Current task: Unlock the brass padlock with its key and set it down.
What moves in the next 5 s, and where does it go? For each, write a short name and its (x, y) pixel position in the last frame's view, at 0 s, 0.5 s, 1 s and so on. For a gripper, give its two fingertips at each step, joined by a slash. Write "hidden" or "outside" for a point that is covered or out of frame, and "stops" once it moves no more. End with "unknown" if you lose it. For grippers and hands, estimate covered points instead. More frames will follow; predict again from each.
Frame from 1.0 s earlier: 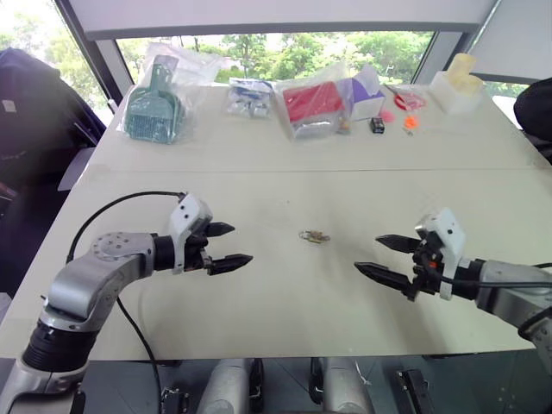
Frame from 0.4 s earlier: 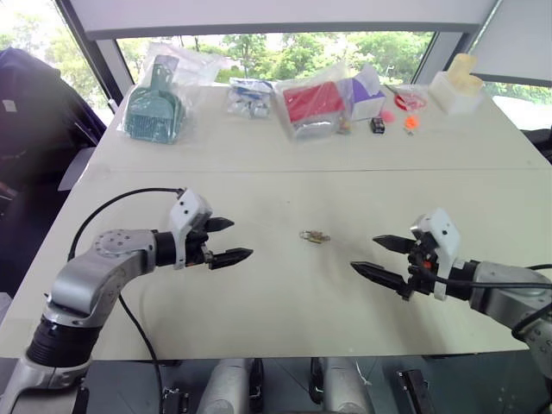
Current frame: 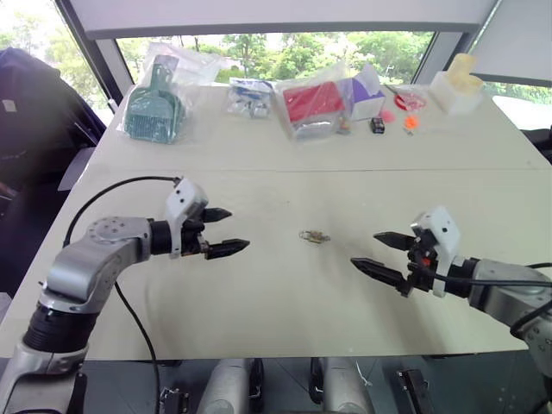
brass padlock: (311, 235) (317, 237) (317, 236) (317, 238) (321, 219) (328, 185) (332, 173) (333, 172) (332, 171) (330, 170) (328, 165)
small metal key: (325, 238) (331, 239) (330, 239) (332, 240) (336, 221) (345, 184) (351, 171) (352, 170) (351, 169) (348, 168) (347, 163)
left gripper: (233, 214)/(250, 242) (275, 198)/(275, 232) (323, 216)/(318, 248) (327, 230)/(325, 251) (332, 214)/(331, 228) (340, 176)/(340, 193) (347, 163)/(346, 181) (349, 162)/(347, 180) (347, 161)/(346, 180) (344, 160)/(344, 179) (342, 154)/(342, 173)
right gripper: (373, 235)/(350, 260) (371, 237)/(347, 259) (376, 241)/(346, 258) (388, 231)/(356, 246) (378, 213)/(353, 224) (356, 187)/(347, 190) (347, 172)/(344, 169) (344, 170)/(342, 168) (345, 169)/(343, 167) (348, 167)/(346, 165) (344, 160)/(342, 157)

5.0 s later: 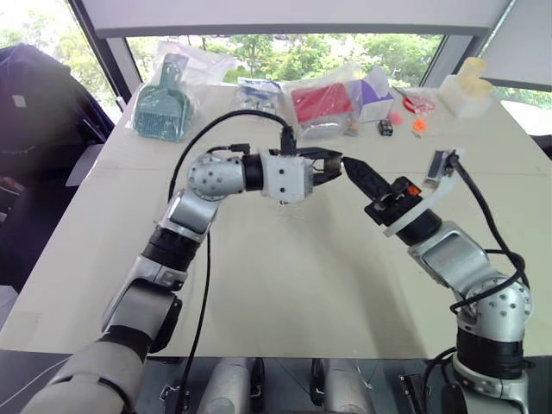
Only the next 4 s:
brass padlock: (328, 165) (329, 160) (337, 160) (339, 163) (336, 170) (348, 176) (341, 171) (327, 179) (332, 212)
small metal key: (347, 163) (348, 158) (357, 159) (361, 158) hidden hidden hidden hidden hidden
left gripper: (342, 154)/(342, 173) (346, 148)/(343, 166) (352, 150)/(350, 169) (354, 149)/(352, 173) (352, 148)/(349, 183) (314, 117)/(323, 168) (324, 126)/(335, 173) (328, 117)/(339, 164) (272, 163)/(285, 197)
right gripper: (344, 160)/(342, 157) (347, 153)/(346, 142) (359, 155)/(356, 149) (343, 167)/(339, 163) (342, 171)/(339, 166) (354, 174)/(350, 171) (346, 169)/(342, 166) (331, 179)/(328, 175) (337, 213)/(333, 208)

